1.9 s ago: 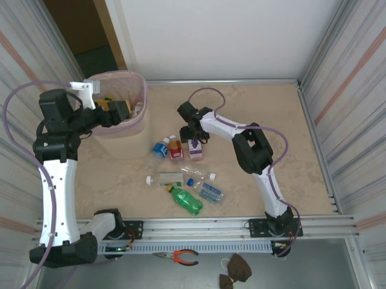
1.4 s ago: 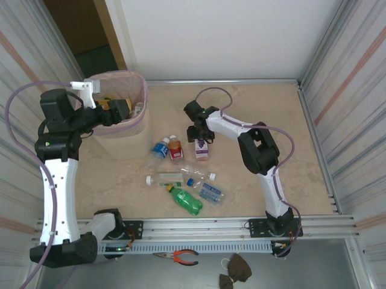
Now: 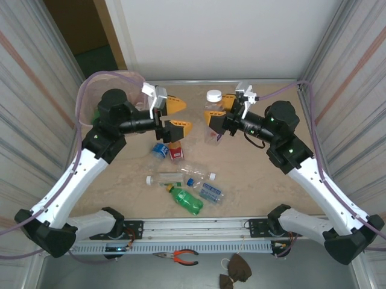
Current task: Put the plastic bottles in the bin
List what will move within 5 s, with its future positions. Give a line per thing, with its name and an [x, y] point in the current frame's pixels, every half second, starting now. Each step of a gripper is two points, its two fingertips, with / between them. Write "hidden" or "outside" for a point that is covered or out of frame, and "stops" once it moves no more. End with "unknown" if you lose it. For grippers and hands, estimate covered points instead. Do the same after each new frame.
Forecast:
clear bottle with purple label: [213, 118] [206, 124] [205, 126] [204, 128] [204, 126] [190, 109] [145, 83] [124, 84] [126, 94] [130, 102] [136, 107]
robot's left gripper: [186, 106]/[191, 126] [210, 120]/[209, 145] [214, 127]/[210, 150] [213, 128]/[209, 151] [212, 130]/[209, 151] [197, 109]/[200, 127] [137, 80]/[151, 88] [117, 97]/[130, 97] [127, 111]/[138, 108] [125, 113]/[139, 110] [123, 102]/[134, 100]
robot's right gripper: [206, 111]/[215, 100] [200, 125]/[206, 106] [198, 129]/[203, 108] [197, 131]/[203, 109] [197, 133]/[203, 110] [211, 135]/[222, 104] [214, 133]/[227, 104] stops

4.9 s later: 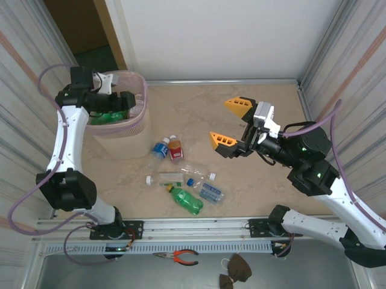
amber bottle with red label: [176, 149] [176, 149] [176, 149] [176, 149] [176, 149] [176, 149] [176, 149] [176, 149] [189, 146] [201, 133] [204, 120]
robot's left gripper: [122, 104]/[135, 102] [136, 101]/[139, 100] [141, 106]/[142, 106] [137, 103]/[140, 102] [126, 96]/[132, 96] [123, 102]/[130, 102] [123, 105]/[131, 105] [124, 106]/[131, 106] [124, 105]/[131, 105] [127, 103]/[133, 103] [143, 101]/[152, 101]
robot's right gripper: [212, 131]/[226, 104] [212, 131]/[226, 104] [211, 131]/[225, 104] [202, 126]/[218, 102] [182, 129]/[198, 116] [179, 135]/[195, 131] [167, 152]/[185, 147] [170, 158]/[186, 153] [182, 151]/[194, 149] [201, 144]/[213, 143] [202, 125]/[214, 122]

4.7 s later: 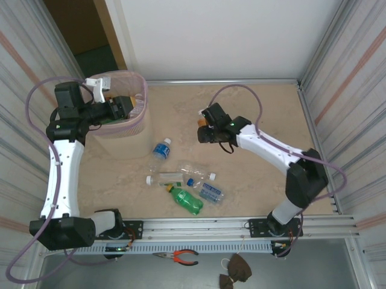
amber bottle with red label: [204, 126] [204, 116] [203, 107] [204, 105] [204, 104] [179, 92] [144, 85] [114, 87] [119, 91] [122, 93] [120, 94]
robot's left gripper: [129, 102]/[136, 101] [157, 103]/[168, 105] [187, 102]/[201, 109] [199, 102]/[211, 108] [200, 103]/[210, 108] [180, 91]/[191, 94] [122, 77]/[133, 73] [106, 89]/[113, 80] [116, 96]/[119, 85] [121, 101]/[124, 83] [107, 96]/[109, 77]
robot's right gripper: [203, 135]/[215, 134] [202, 121]/[213, 117] [199, 116]/[209, 111] [198, 117]/[209, 111] [198, 118]/[210, 111] [201, 119]/[219, 109] [205, 119]/[223, 109] [206, 120]/[224, 110] [209, 120]/[228, 110] [212, 122]/[231, 112] [213, 121]/[232, 112]

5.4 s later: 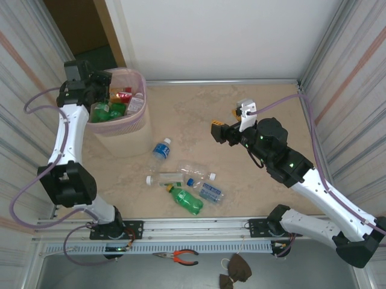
blue-label bottle with white cap: [159, 155] [159, 155] [159, 155] [159, 155] [159, 155] [159, 155] [159, 155] [159, 155] [159, 155] [170, 144] [183, 131]
robot's left gripper: [110, 87]/[111, 78] [117, 90]/[118, 84] [118, 90]/[119, 82] [111, 80]/[115, 72] [105, 100]/[113, 92] [104, 108]/[112, 101] [106, 111]/[113, 103] [106, 111]/[113, 104] [105, 113]/[112, 105] [106, 116]/[114, 108] [122, 104]/[131, 102]
robot's right gripper: [214, 120]/[233, 112] [214, 120]/[233, 111] [213, 124]/[232, 116] [203, 146]/[217, 133] [179, 135]/[193, 131] [171, 132]/[183, 136] [166, 139]/[176, 144] [164, 139]/[170, 144] [163, 139]/[168, 143] [169, 136]/[172, 139] [189, 111]/[192, 113]

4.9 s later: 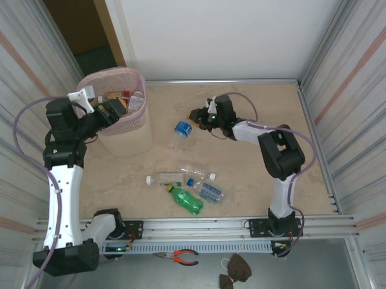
blue-label bottle with white cap: [181, 133] [191, 125] [193, 120] [192, 119] [189, 121] [188, 122] [166, 100] [141, 82] [101, 81] [100, 98] [104, 113]
robot's left gripper: [116, 108]/[125, 103] [154, 102]/[163, 111] [178, 111]/[184, 126] [189, 117]/[193, 133] [194, 121]/[194, 138] [193, 124]/[193, 138] [186, 115]/[189, 129] [132, 82]/[143, 88] [99, 91]/[112, 90] [94, 104]/[109, 102] [92, 100]/[109, 98]
robot's right gripper: [187, 117]/[190, 120] [194, 104]/[197, 104] [198, 100]/[200, 96] [196, 99]/[199, 95] [194, 102]/[196, 97] [194, 103]/[196, 98] [200, 107]/[208, 92] [208, 104]/[219, 93] stops

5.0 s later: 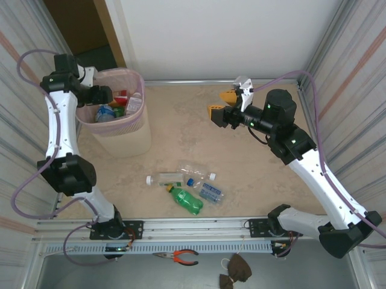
clear bottle with green-white label: [166, 179] [166, 179] [166, 179] [166, 179] [166, 179] [165, 178] [165, 173] [168, 152] [194, 126] [215, 118] [224, 115]
robot's left gripper: [92, 100]/[109, 98] [107, 91]/[120, 90] [115, 89]/[127, 88] [103, 93]/[115, 92] [101, 92]/[113, 91] [103, 92]/[114, 91] [103, 90]/[113, 89] [105, 84]/[115, 84] [132, 82]/[141, 84] [183, 88]/[194, 94] [209, 102]/[221, 110]
robot's right gripper: [209, 106]/[220, 95] [209, 108]/[220, 98] [190, 151]/[198, 138] [165, 179]/[166, 164] [157, 186]/[157, 171] [157, 185]/[157, 176] [156, 183]/[156, 174] [148, 153]/[151, 144] [189, 107]/[197, 107] [225, 97]/[232, 103] [226, 100]/[232, 106]

